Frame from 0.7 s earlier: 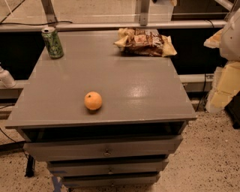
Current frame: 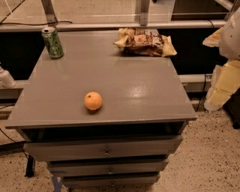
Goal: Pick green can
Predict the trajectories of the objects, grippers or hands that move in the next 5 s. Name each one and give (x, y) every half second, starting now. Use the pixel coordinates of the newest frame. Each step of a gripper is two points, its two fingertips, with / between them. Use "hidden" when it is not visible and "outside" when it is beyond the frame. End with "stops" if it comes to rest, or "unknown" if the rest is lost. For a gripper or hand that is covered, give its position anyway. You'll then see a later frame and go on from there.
robot gripper with yellow fingers: (210, 108)/(204, 43) (180, 98)/(183, 44) (147, 87)/(157, 43) (117, 76)/(132, 40) (100, 68)/(117, 38) (90, 62)/(109, 36) (79, 56)/(101, 35) (62, 55)/(84, 35) (47, 55)/(68, 35) (36, 55)/(56, 35) (37, 52)/(51, 37)

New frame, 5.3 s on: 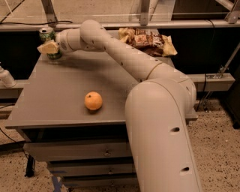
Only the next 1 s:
green can: (50, 44) (53, 42) (59, 37)
robot gripper with yellow fingers: (39, 49)/(48, 38) (43, 46)/(50, 38) (49, 42)/(57, 33)

